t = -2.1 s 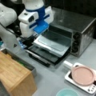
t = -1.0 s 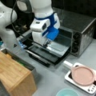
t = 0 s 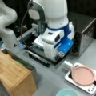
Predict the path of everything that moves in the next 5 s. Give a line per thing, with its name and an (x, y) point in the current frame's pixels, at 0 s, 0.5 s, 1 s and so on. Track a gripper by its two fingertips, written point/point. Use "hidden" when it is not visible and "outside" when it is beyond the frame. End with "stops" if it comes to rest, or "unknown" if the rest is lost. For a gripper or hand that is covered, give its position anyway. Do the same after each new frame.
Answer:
gripper: (58, 59)/(67, 49) (60, 73)/(70, 63) (62, 80)/(71, 70) (60, 86)/(68, 75) (59, 94)/(68, 83) outside/(68, 87) outside/(70, 89) outside/(71, 90) outside/(72, 93) outside/(72, 93) outside/(72, 94)

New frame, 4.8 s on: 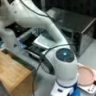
gripper: outside/(72, 94) outside outside outside outside outside outside outside outside/(75, 94) (75, 94)/(78, 89) (77, 91)/(81, 85)

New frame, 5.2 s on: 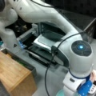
pink pan with white handle: (82, 75) (82, 75) (82, 75) (82, 75) (82, 75) (81, 75) (80, 76) stops
gripper: (77, 90)/(81, 85) (79, 87)/(82, 82) (79, 80)/(83, 76) (80, 76)/(83, 71) (79, 76)/(82, 72) (78, 78)/(83, 72) (77, 79)/(84, 70) (75, 76)/(83, 67) (72, 77)/(81, 67) (65, 85)/(74, 74) (60, 93)/(68, 80)

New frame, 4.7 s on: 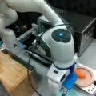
teal bowl: (68, 94) (68, 94) (68, 94) (68, 94) (68, 94) (68, 94) (68, 94) (68, 94) (69, 94) (71, 94) (71, 94)
gripper: (62, 89)/(70, 77) outside/(68, 84) outside/(66, 93) outside/(67, 94) outside outside outside outside outside outside outside

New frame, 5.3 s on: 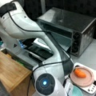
teal bowl: (71, 94) (70, 92) (70, 92) (70, 91) (69, 89) (69, 86) (71, 79) (68, 67) (64, 58) (60, 53) (55, 51)
gripper: outside outside outside outside outside outside (66, 92)/(67, 92) (63, 78)/(63, 77) (60, 66)/(60, 66) (57, 63)/(57, 62) (51, 60)/(51, 60)

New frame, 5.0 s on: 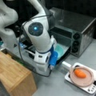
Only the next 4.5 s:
teal bowl: (55, 51) (51, 51) (48, 49) (50, 47) (51, 45) (51, 45) (52, 44) (53, 42) (52, 42) (51, 43)
gripper: (51, 60)/(51, 60) (46, 59)/(46, 59) (43, 56)/(43, 56) (45, 53)/(45, 53) (45, 52)/(45, 51) (46, 52)/(46, 51) (48, 49)/(48, 48) (48, 48)/(48, 48) (48, 48)/(48, 48) (45, 50)/(48, 47)

